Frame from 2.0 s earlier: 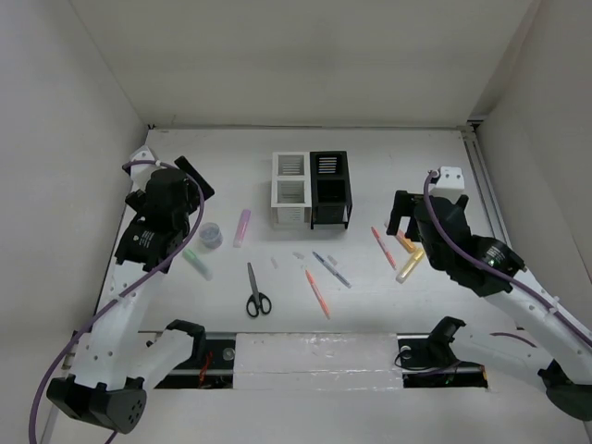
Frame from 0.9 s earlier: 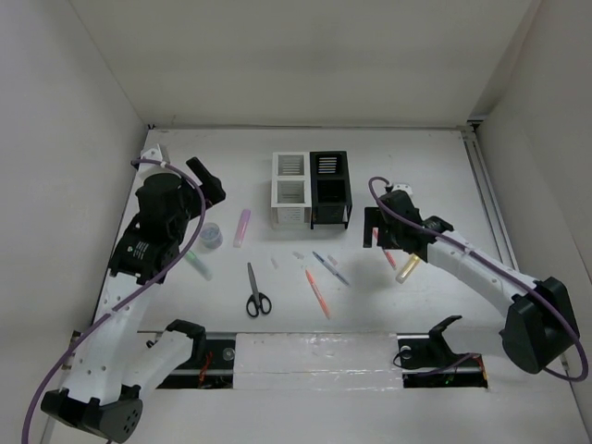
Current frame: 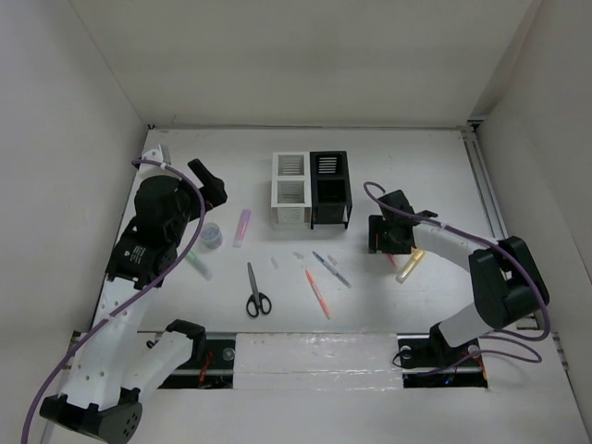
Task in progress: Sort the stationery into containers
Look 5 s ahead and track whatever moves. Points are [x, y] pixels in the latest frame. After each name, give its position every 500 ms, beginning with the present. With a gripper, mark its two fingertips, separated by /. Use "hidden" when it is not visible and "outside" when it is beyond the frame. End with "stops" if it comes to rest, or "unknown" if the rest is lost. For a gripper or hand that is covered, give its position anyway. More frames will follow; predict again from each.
red pen: [384, 248] [382, 246] [374, 238] [385, 224] [393, 223] [392, 224] [391, 226] [390, 227] [390, 226] [391, 226] [370, 233]
robot's left gripper: [186, 196]/[221, 181] [190, 196]/[225, 182] [196, 197]/[230, 182] [251, 238]/[283, 226] [266, 252]/[291, 242] [265, 257]/[285, 247] [267, 267]/[283, 259] [267, 267]/[281, 261] [267, 265]/[279, 260] [271, 262]/[276, 260] [274, 262]/[276, 261]
robot's right gripper: [372, 251]/[392, 252] [384, 251]/[384, 251] [376, 242]/[376, 242] [395, 222]/[396, 222] [394, 227]/[394, 227] [393, 228]/[393, 228] stops

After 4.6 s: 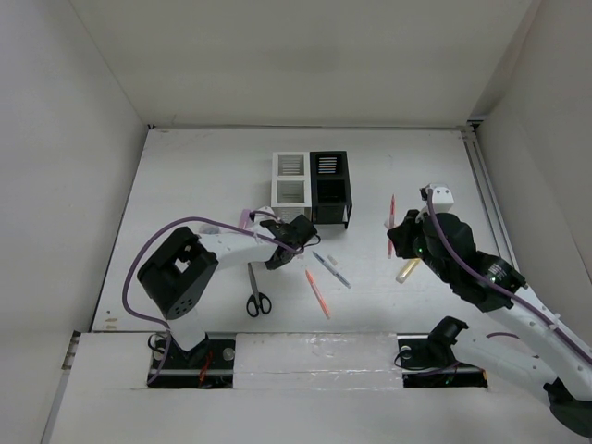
red pen: [391, 226] [363, 235] [335, 244] [308, 256] [292, 256] [292, 249] [293, 247] [294, 244] stops
clear cap of red pen: hidden hidden hidden [274, 195] [277, 198] [278, 198] stops
robot's left gripper: [273, 261]/[275, 260] [275, 265]/[276, 265] [264, 204]/[265, 203] [270, 192]/[272, 191] [274, 196]/[275, 196] [275, 196]/[276, 197] [279, 200]/[280, 201] [280, 203]/[281, 203] [276, 200]/[278, 200] [272, 198]/[273, 198] [277, 199]/[278, 200]
robot's right gripper: [391, 231]/[391, 231] [385, 232]/[385, 232] [342, 246]/[342, 246] [307, 259]/[307, 259] [291, 261]/[291, 261] [292, 255]/[292, 255] [293, 253]/[293, 253] [293, 249]/[293, 249] stops

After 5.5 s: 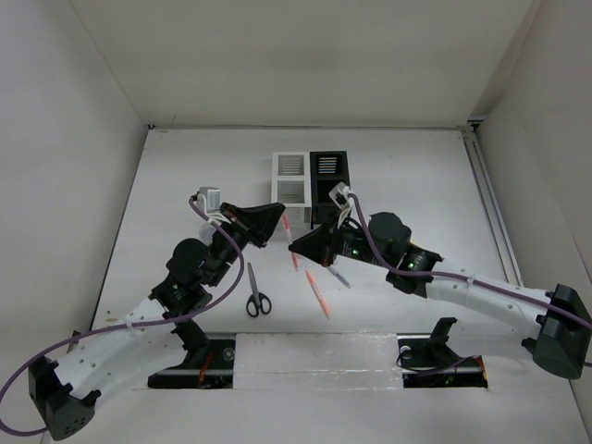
red pen: [290, 241] [290, 240] [290, 240] [290, 241] [289, 242] [289, 242] [285, 234] [278, 217] [317, 165] [329, 139] [330, 136]
clear cap of red pen: [282, 204] [285, 206] [287, 206] [287, 208] [286, 208] [285, 209] [282, 204] [277, 192] [319, 145] [330, 120] [331, 119]
robot's left gripper: [280, 203]/[281, 203] [283, 207]/[285, 207] [286, 204]/[287, 205] [288, 207]/[289, 208] [287, 207]/[289, 208] [286, 209]/[288, 210] [281, 201]/[285, 203] [254, 195]/[276, 203] [217, 204]/[246, 190] [206, 223]/[240, 211] [211, 223]/[246, 214]
robot's right gripper: [289, 246]/[289, 245] [291, 244]/[291, 244] [288, 241]/[288, 241] [290, 243]/[290, 243] [288, 243]/[288, 243] [288, 243]/[288, 243] [283, 237]/[283, 237] [276, 221]/[276, 221] [318, 169]/[318, 169] [328, 145]/[328, 145] [329, 143]/[329, 143]

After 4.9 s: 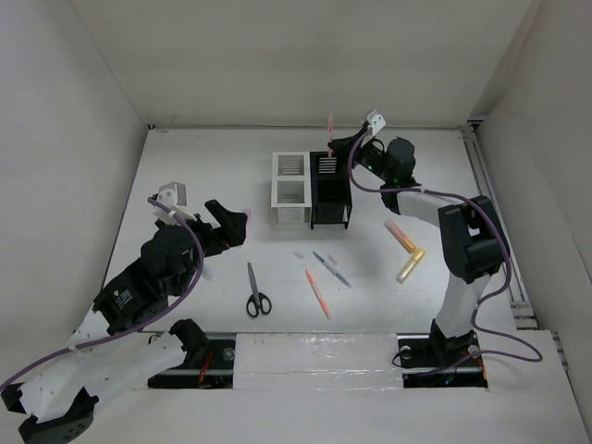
red pen: [330, 135] [332, 147] [329, 158] [321, 163] stops
clear cap of red pen: [331, 117] [332, 131] [326, 145] [316, 153] stops
robot's left gripper: [211, 223]/[245, 214] [213, 222]/[247, 214] [213, 223]/[248, 215] [215, 223]/[250, 215] [228, 232]/[261, 216] [238, 239]/[270, 222] [242, 239]/[274, 222] stops
robot's right gripper: [329, 143]/[329, 142] [332, 154]/[332, 154] [330, 160]/[337, 154] [326, 158]/[346, 141] [308, 212]/[331, 198] [331, 258]/[348, 250] [332, 278]/[348, 271] [333, 282]/[348, 275] [328, 277]/[342, 270] [329, 275]/[337, 271] [329, 274]/[330, 273]

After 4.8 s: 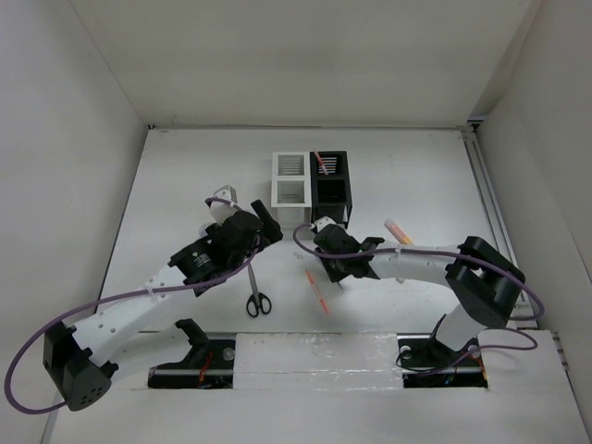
blue pen: [329, 269] [329, 268] [333, 245] [356, 231] [359, 231] [350, 238] stops
robot's left gripper: [246, 239]/[277, 224] [245, 239]/[276, 224] [248, 243]/[278, 227] [273, 259]/[303, 242] [284, 264]/[311, 246] [283, 264]/[305, 247] [285, 262]/[304, 248] [287, 266]/[304, 253] [289, 263]/[300, 254] [292, 259]/[294, 257] [293, 259]/[295, 257]
robot's right gripper: [329, 274]/[332, 272] [328, 274]/[330, 273] [333, 247]/[335, 246] [362, 234]/[365, 234] [362, 234]/[364, 233] [350, 241]/[352, 240] [350, 241]/[352, 240] [352, 241]/[354, 240] [351, 243]/[352, 242] stops

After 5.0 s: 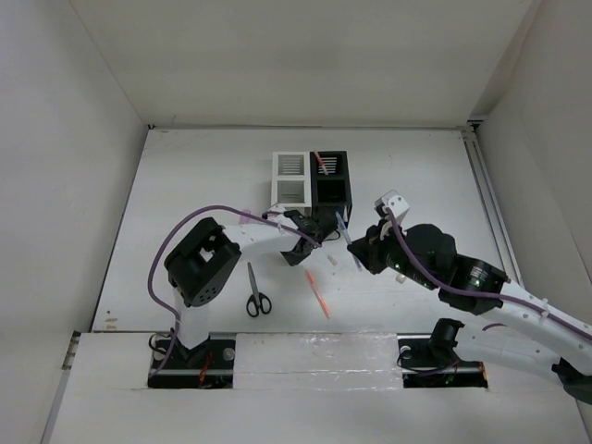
blue pen: [348, 241] [344, 236] [317, 243] [289, 251] [266, 256] [268, 246] stops
robot's left gripper: [293, 258]/[294, 257] [283, 241]/[285, 240] [253, 203]/[255, 201] [234, 199]/[236, 199] [247, 204]/[248, 203] [246, 206]/[248, 205] [246, 206]/[248, 205] [244, 206]/[246, 206] [242, 206]/[244, 205] [246, 207]/[247, 206] [250, 210]/[252, 209]
robot's right gripper: [348, 244]/[350, 243] [353, 240]/[354, 239] [311, 249]/[313, 248] [275, 266]/[275, 264] [266, 262]/[267, 261] [269, 252]/[270, 251] stops

